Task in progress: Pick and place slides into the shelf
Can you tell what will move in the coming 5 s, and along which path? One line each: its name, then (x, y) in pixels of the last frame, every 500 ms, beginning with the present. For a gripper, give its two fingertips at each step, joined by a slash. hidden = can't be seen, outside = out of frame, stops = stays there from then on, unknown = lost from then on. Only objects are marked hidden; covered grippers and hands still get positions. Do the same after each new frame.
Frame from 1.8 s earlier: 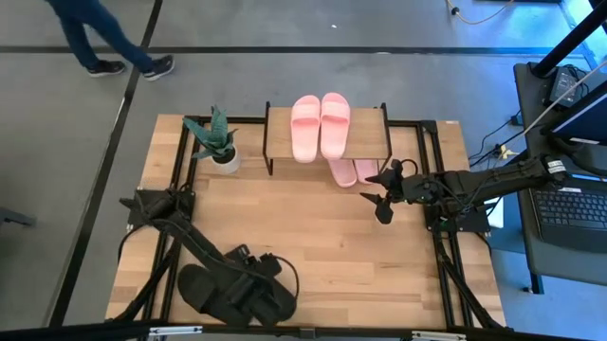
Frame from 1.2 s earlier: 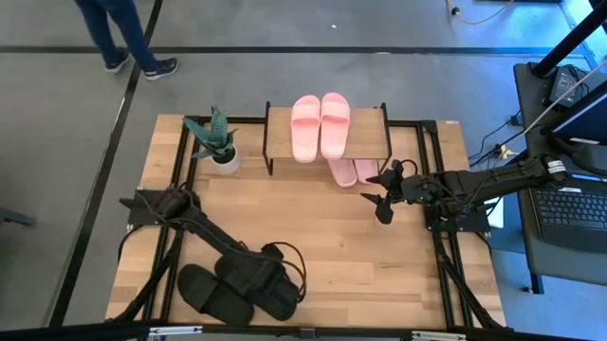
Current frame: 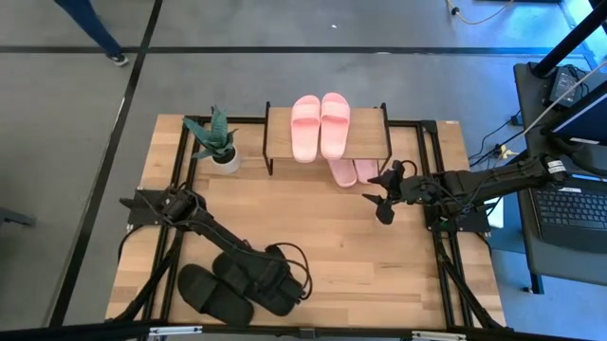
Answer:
black slide sandal: (253, 284) (253, 282) (251, 279) (253, 275) (270, 261) (289, 234) (307, 214) (307, 203) (304, 199) stops
robot's left gripper: (246, 267)/(252, 277) (253, 265)/(259, 274) (245, 257)/(250, 264) (246, 255)/(246, 256) (272, 237)/(272, 238) (293, 211)/(293, 212) (314, 194)/(314, 194) (312, 186)/(312, 186) (312, 182)/(312, 186) (313, 181)/(314, 190) (307, 203)/(307, 215)

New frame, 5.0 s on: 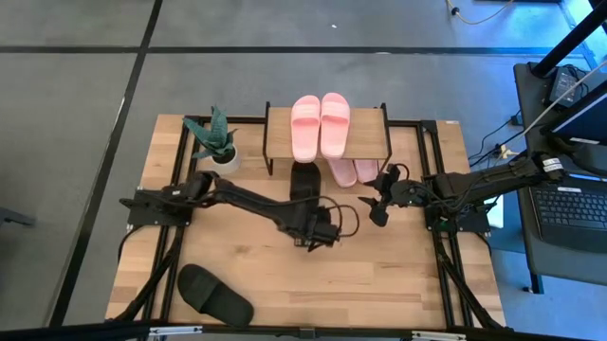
black slide sandal: (304, 199) (304, 199) (304, 199) (305, 197) (305, 193) (305, 188) (306, 181) (306, 170) (306, 161) stops
robot's left gripper: (307, 203)/(307, 215) (305, 239)/(302, 252) (274, 243)/(268, 256) (258, 254)/(249, 267) (254, 259)/(245, 271) stops
robot's right gripper: (359, 198)/(363, 185) (351, 211)/(353, 197) (332, 244)/(330, 228) (299, 255)/(297, 240) (290, 260)/(291, 246) (289, 239)/(292, 226) (289, 213)/(293, 201) (291, 207)/(296, 195) (279, 184)/(284, 172) (282, 182)/(288, 170) (275, 197)/(279, 183)

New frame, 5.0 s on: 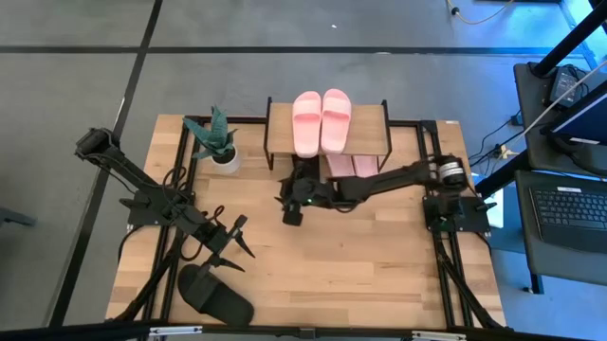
robot's left gripper: (254, 259)/(245, 271) (254, 259)/(245, 272) (260, 246)/(254, 259) (261, 255)/(258, 269) (249, 272)/(253, 285) (209, 285)/(220, 293) (210, 289)/(221, 296) (207, 291)/(218, 298) (198, 285)/(208, 292) (206, 278)/(216, 285) (204, 281)/(212, 286)
robot's right gripper: (275, 197)/(279, 183) (323, 207)/(327, 191) (362, 193)/(368, 179) (366, 196)/(372, 183) (366, 196)/(372, 183) (363, 200)/(369, 188) (359, 203)/(366, 190) stops

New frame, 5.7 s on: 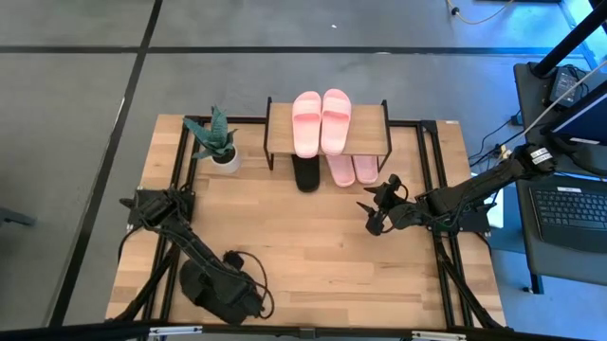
black slide sandal: (212, 292) (249, 264) (273, 219) (271, 210) (274, 207) (280, 206) (285, 204) (290, 201) (291, 200) (294, 196) (295, 193)
robot's left gripper: (207, 278)/(208, 278) (249, 244)/(249, 244) (272, 204)/(272, 205) (275, 197)/(275, 198) (280, 199)/(280, 200) (292, 199)/(292, 199) (293, 190)/(293, 191) (297, 188)/(298, 190) (296, 187)/(298, 192) (291, 181)/(293, 190) (289, 185)/(292, 194)

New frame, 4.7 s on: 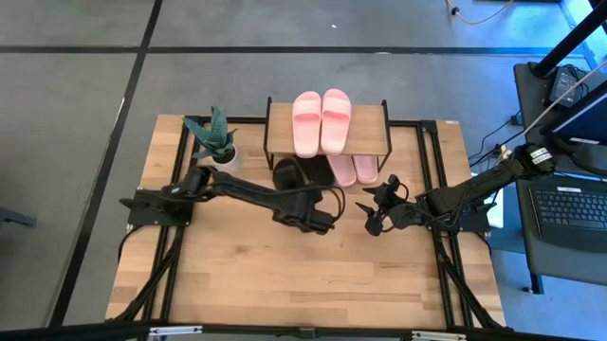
black slide sandal: (295, 193) (295, 193) (295, 193) (295, 193) (295, 193) (296, 194) (296, 196) (295, 198) (294, 199) (291, 193) (287, 182)
robot's left gripper: (292, 177)/(295, 186) (293, 202)/(296, 212) (322, 239)/(323, 250) (322, 227)/(324, 237) (317, 212)/(321, 221) (320, 216)/(323, 225) (317, 220)/(320, 229) (313, 224)/(316, 233) (310, 246)/(312, 256) (300, 229)/(303, 239) (292, 218)/(296, 227)

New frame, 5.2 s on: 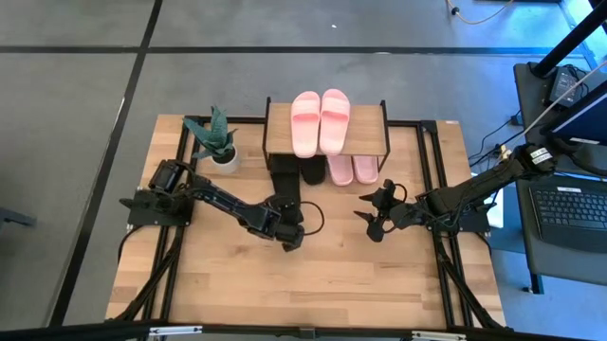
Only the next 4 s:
black slide sandal: (285, 178) (285, 170) (283, 156) stops
robot's left gripper: (291, 214)/(295, 223) (290, 200)/(293, 208) (288, 188)/(293, 197) (290, 194)/(294, 202) (291, 198)/(294, 208) (260, 185)/(263, 195) (242, 179)/(244, 190) (235, 177)/(236, 188) (236, 182)/(238, 193)
robot's right gripper: (354, 212)/(359, 199) (354, 212)/(359, 199) (354, 212)/(359, 199) (354, 212)/(359, 199) (354, 203)/(359, 189) (371, 188)/(377, 174) (388, 180)/(393, 166) (385, 185)/(390, 171) (385, 188)/(389, 175)

